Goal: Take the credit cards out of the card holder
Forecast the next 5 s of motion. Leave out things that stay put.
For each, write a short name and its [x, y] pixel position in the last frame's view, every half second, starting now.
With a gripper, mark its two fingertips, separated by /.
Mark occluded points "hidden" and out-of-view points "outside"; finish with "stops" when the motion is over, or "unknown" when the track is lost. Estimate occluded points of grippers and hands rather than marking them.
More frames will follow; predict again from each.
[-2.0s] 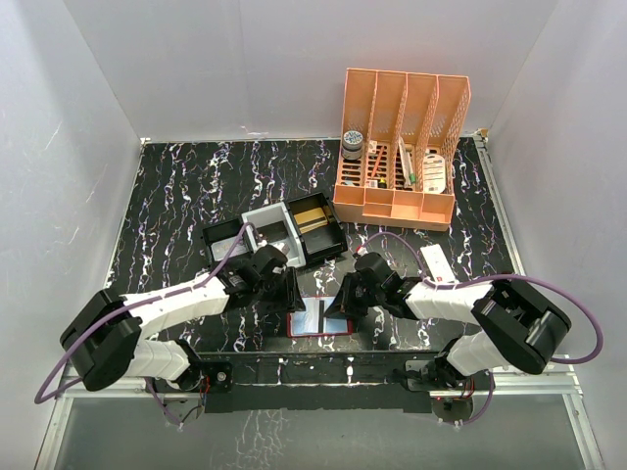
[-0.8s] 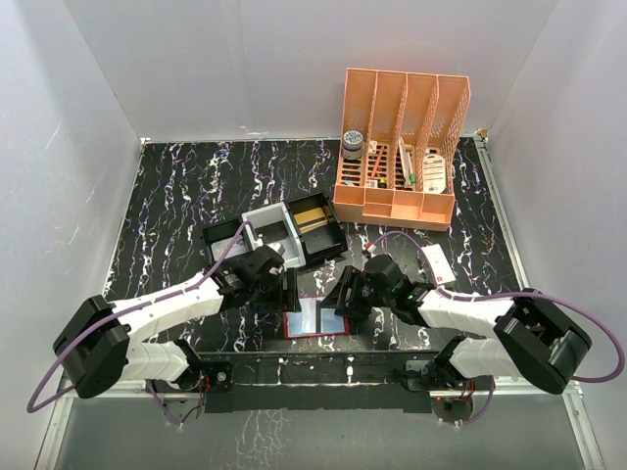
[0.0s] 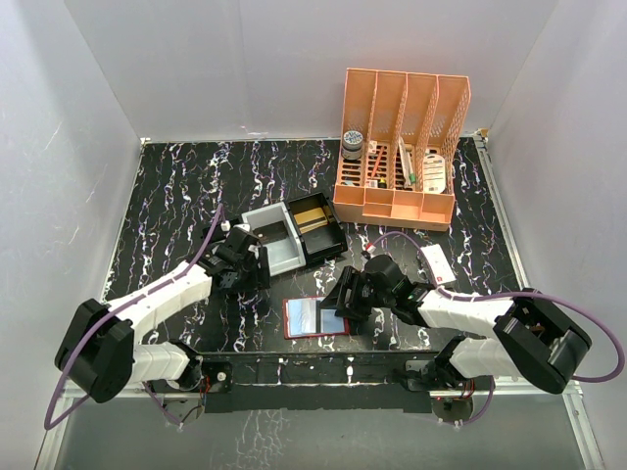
robot's left gripper: [244, 287]/[268, 284] [241, 280]/[266, 277] [272, 288]/[288, 285] [295, 309]/[300, 308] [300, 318]/[302, 318] [301, 318]/[302, 318] [300, 319]/[301, 319] [297, 316]/[302, 315] [306, 319]/[308, 319] stops
robot's right gripper: [322, 305]/[335, 311] [321, 306]/[334, 312] [318, 306]/[328, 312] [321, 311]/[327, 315] [320, 312]/[324, 315] [318, 316]/[320, 317] [320, 317]/[320, 317] stops

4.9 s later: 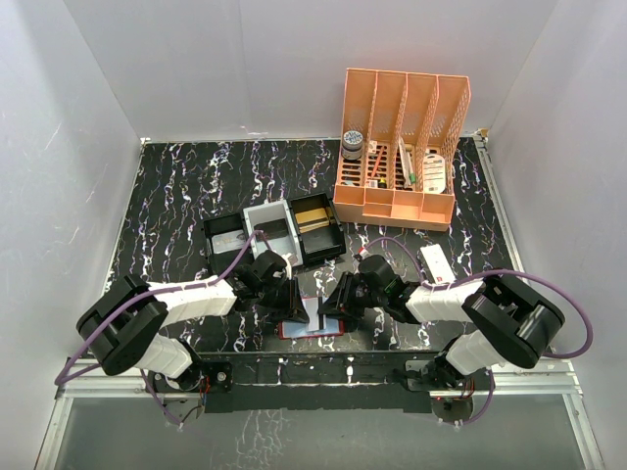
grey card with black stripe: [313, 313] [313, 313] [311, 312] [315, 319] [313, 317] [308, 314] [310, 317] [308, 316] [310, 312] [314, 296] [310, 274]
robot's left gripper: [307, 319]/[308, 319] [298, 316]/[306, 315] [290, 312]/[308, 309] [295, 311]/[304, 310] [299, 314]/[304, 313] [300, 312]/[305, 311] [300, 320]/[301, 320] [301, 322]/[302, 322] [298, 321]/[299, 321] [269, 288]/[290, 285] [232, 266]/[264, 261]
robot's right gripper: [320, 311]/[323, 313] [321, 311]/[321, 311] [317, 304]/[317, 304] [318, 315]/[318, 315] [319, 315]/[321, 316] [315, 311]/[315, 311] [316, 315]/[318, 317] [312, 315]/[312, 315] [315, 308]/[315, 308] [319, 293]/[319, 293] [320, 264]/[320, 264]

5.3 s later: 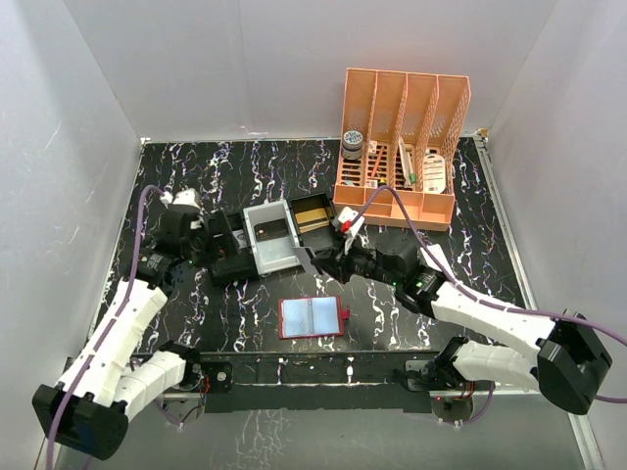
robot's left gripper: [205, 254]/[237, 243] [185, 265]/[216, 249] [149, 271]/[176, 247] [145, 275]/[171, 250] [144, 275]/[170, 250] [139, 278]/[166, 252] [134, 283]/[159, 255] stops
robot's right gripper: [311, 259]/[311, 259] [292, 256]/[292, 256] [250, 245]/[250, 245] [226, 244]/[226, 244] [221, 233]/[221, 233] [223, 233]/[223, 233] [225, 236]/[225, 234] [222, 244]/[223, 235] [224, 250]/[226, 237] [219, 243]/[220, 243] [221, 251]/[222, 250]

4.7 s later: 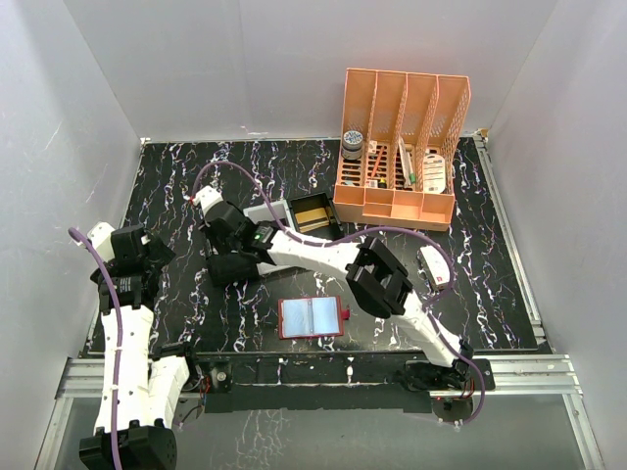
robot's left gripper: [133, 283]/[159, 255] [134, 283]/[159, 255] [134, 283]/[159, 255] [134, 283]/[159, 255] [134, 283]/[160, 255] [134, 282]/[160, 254] [134, 281]/[160, 253] [152, 274]/[178, 249] [206, 270]/[228, 253] [228, 282]/[250, 268] [216, 288]/[237, 269]
robot's right gripper: [214, 239]/[215, 239] [226, 253]/[227, 253] [228, 251]/[230, 249] [228, 256]/[229, 254] [231, 253]/[234, 251] [230, 253]/[235, 249] [221, 244]/[230, 237] [255, 234]/[275, 225] [300, 283]/[321, 281] [291, 293]/[309, 292] [283, 305]/[303, 302]

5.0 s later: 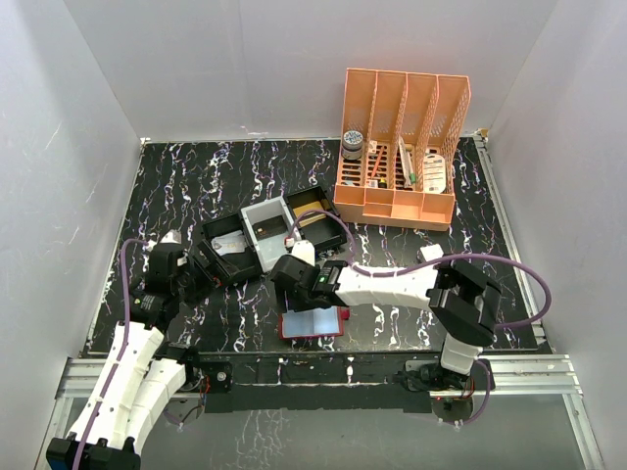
robot's left gripper: [215, 288]/[237, 269] [214, 290]/[235, 271] [231, 289]/[250, 274] [255, 298]/[267, 290] [285, 316]/[301, 310] [302, 319]/[314, 316] [317, 319]/[325, 318] [338, 317]/[348, 316] [277, 291]/[298, 287] [245, 294]/[271, 283] [244, 295]/[271, 283]
robot's right gripper: [283, 306]/[303, 302] [286, 308]/[303, 305] [291, 308]/[300, 307] [296, 311]/[297, 311] [299, 305]/[300, 306] [302, 304]/[304, 305] [308, 289]/[319, 294] [337, 276]/[351, 283] [324, 286]/[338, 291] [296, 298]/[313, 297] [291, 301]/[308, 298]

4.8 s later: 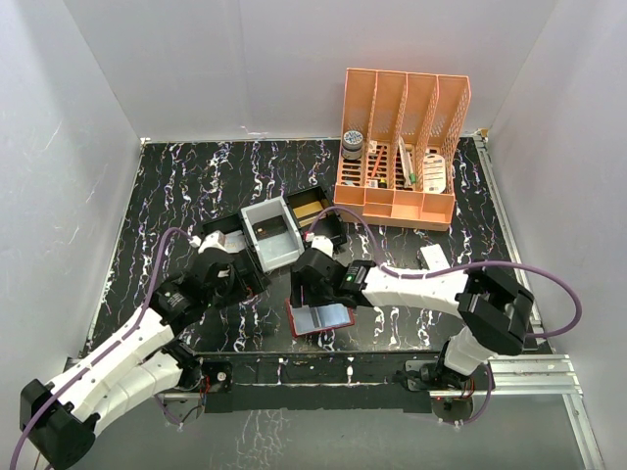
robot's left gripper: [243, 292]/[270, 281] [249, 293]/[275, 283] [256, 294]/[282, 287] [267, 297]/[290, 292] [287, 310]/[295, 309] [290, 312]/[297, 311] [268, 303]/[278, 301] [283, 308]/[294, 307] [292, 307]/[301, 305] [289, 321]/[298, 320] [293, 324]/[302, 323]

